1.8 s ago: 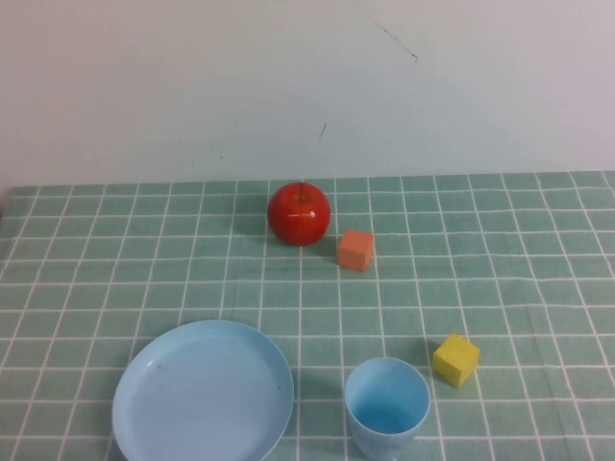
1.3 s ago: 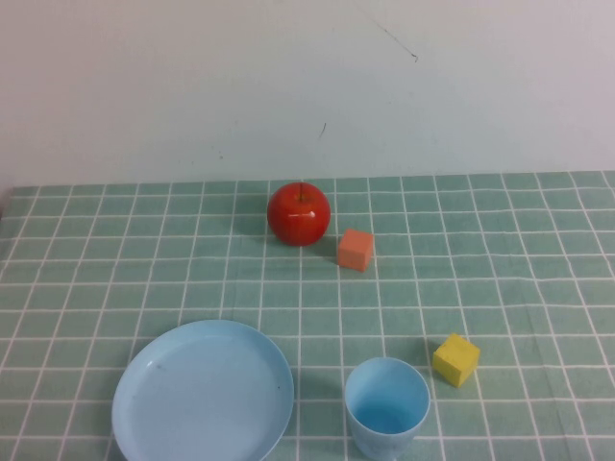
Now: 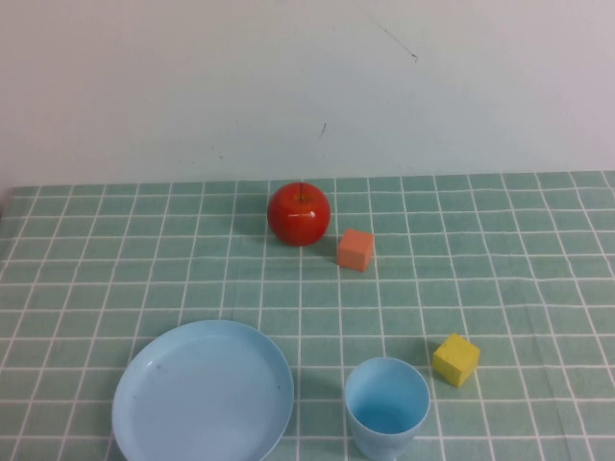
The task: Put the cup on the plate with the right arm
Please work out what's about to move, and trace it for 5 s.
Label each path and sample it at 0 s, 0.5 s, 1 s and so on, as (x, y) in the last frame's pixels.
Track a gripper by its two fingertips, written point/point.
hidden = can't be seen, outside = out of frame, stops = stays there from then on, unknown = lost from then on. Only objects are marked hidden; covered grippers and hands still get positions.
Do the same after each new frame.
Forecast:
light blue cup: (386, 408) (386, 408) (386, 408) (386, 408) (386, 408) (386, 408) (386, 408) (400, 404) (280, 341) (236, 360) (217, 362)
robot's right gripper: outside outside outside outside (582, 351)/(605, 329) (475, 355)/(494, 319) (402, 365)/(419, 332) (400, 378)/(406, 368) (290, 305)/(291, 303) (222, 342)/(223, 340) (229, 333)/(230, 331)

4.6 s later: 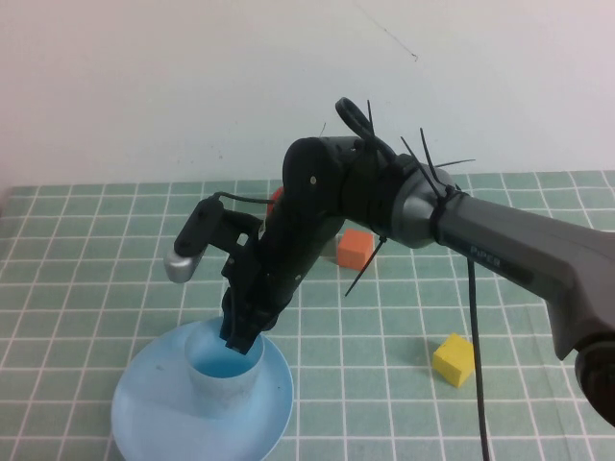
light blue cup: (224, 365) (215, 361) (209, 358) stops
robot's right gripper: (230, 334)/(231, 332) (224, 330)/(225, 327) (213, 330)/(223, 305) (260, 199)/(260, 198) outside outside outside outside outside outside outside

